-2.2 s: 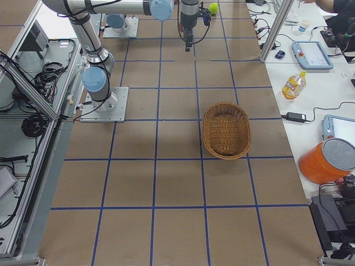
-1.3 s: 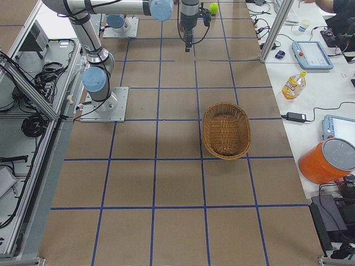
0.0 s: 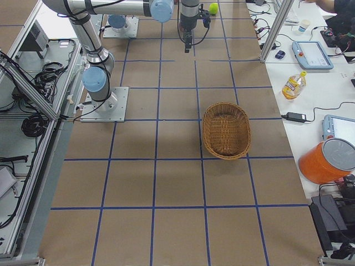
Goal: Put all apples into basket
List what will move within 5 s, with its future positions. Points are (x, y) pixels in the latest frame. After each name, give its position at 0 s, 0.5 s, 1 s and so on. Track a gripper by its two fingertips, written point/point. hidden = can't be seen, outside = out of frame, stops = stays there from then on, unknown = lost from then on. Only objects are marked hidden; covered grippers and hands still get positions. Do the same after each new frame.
red-yellow apple: hidden hidden hidden hidden hidden (194, 31) (197, 40) (200, 50) (200, 53) (199, 56) (199, 57)
robot's left gripper: (183, 4)/(183, 10) (180, 11)/(180, 17) (179, 17)/(180, 23) (182, 21)/(183, 27) (184, 22)/(185, 26) (189, 25)/(191, 29) (201, 37)/(204, 41) (198, 48)/(202, 53) (204, 35)/(208, 39) outside/(201, 2) outside
robot's right gripper: (185, 41)/(187, 52) (185, 40)/(187, 52) (185, 40)/(187, 52) (185, 41)/(186, 52) (185, 41)/(186, 52) (184, 42)/(186, 53) (186, 44)/(187, 56) (190, 48)/(191, 59) (194, 51)/(196, 63) (202, 52)/(203, 62) (203, 49)/(203, 59)

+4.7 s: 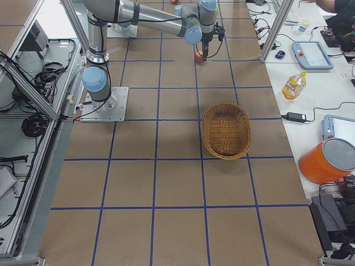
red-yellow apple: (199, 57) (199, 57) (199, 57) (199, 57) (202, 60) (208, 67) (215, 75) (217, 106) (219, 133) (222, 137) (225, 140)
robot's left gripper: outside outside outside outside outside outside outside outside outside (193, 11)/(194, 16) (195, 31)/(196, 37)
robot's right gripper: (204, 50)/(204, 61) (203, 47)/(203, 57) (202, 50)/(202, 59) (202, 53)/(201, 62) (201, 54)/(201, 61) (207, 49)/(207, 57) (218, 68)/(218, 77) (222, 101)/(223, 112) (222, 132)/(224, 144) (223, 136)/(225, 148) (226, 133)/(228, 148)

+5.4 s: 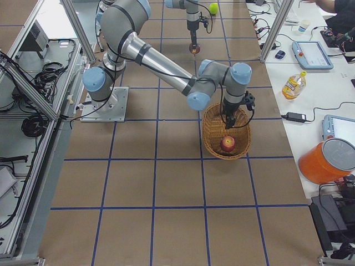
dark red apple: (194, 48) hidden hidden (185, 62) (183, 63) (181, 64) (179, 64) (176, 63) (177, 61) (182, 59) (188, 57)
robot's left gripper: (193, 42)/(194, 48) (198, 27)/(200, 34) outside/(202, 3) outside outside/(203, 1) outside/(206, 3) (209, 0)/(208, 6) (211, 3)/(210, 9) (214, 6)/(213, 11) (214, 5)/(213, 10) (214, 8)/(214, 13)
robot's right gripper: (224, 115)/(227, 129) (221, 88)/(224, 100) (216, 66)/(217, 77) (207, 50)/(206, 60) (195, 52)/(194, 62) (188, 58)/(187, 67) (183, 58)/(182, 67) (180, 58)/(179, 67) (176, 56)/(176, 65) (175, 56)/(174, 64) (185, 54)/(184, 61)

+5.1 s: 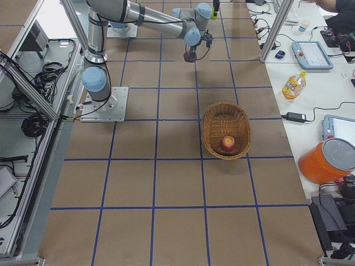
dark red apple: (190, 57) (207, 80) (224, 104) (224, 116) (223, 125) (221, 128) (219, 131) (217, 133) stops
green apple: (214, 13) (210, 30) (205, 46) (198, 52) (193, 56) (195, 55) (196, 54) (196, 54) (196, 54) (196, 54) (200, 56)
robot's left gripper: (213, 12)/(214, 16) (212, 29)/(214, 33) (205, 42)/(208, 48) (198, 49)/(201, 55) (202, 36)/(206, 43) outside/(202, 6) outside outside outside stops
robot's right gripper: (192, 54)/(191, 62) (211, 74)/(211, 83) (224, 99)/(226, 109) (224, 112)/(227, 124) (224, 121)/(226, 133) (225, 109)/(227, 123) (218, 71)/(221, 82) (205, 51)/(208, 61) (200, 47)/(204, 57) (197, 46)/(200, 55) (194, 50)/(197, 59)

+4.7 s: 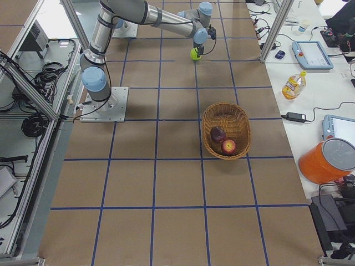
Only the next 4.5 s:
green apple: (196, 54) (204, 57) (212, 61) (219, 68) (220, 87) (221, 107) (218, 116) (215, 120) stops
robot's right gripper: (195, 47)/(198, 57) (195, 50)/(197, 59) (205, 49)/(207, 57) (222, 67)/(223, 77) (225, 91)/(226, 102) (223, 107)/(223, 118) (220, 103)/(220, 116) (211, 74)/(211, 86) (198, 41)/(197, 53) (188, 39)/(186, 50)

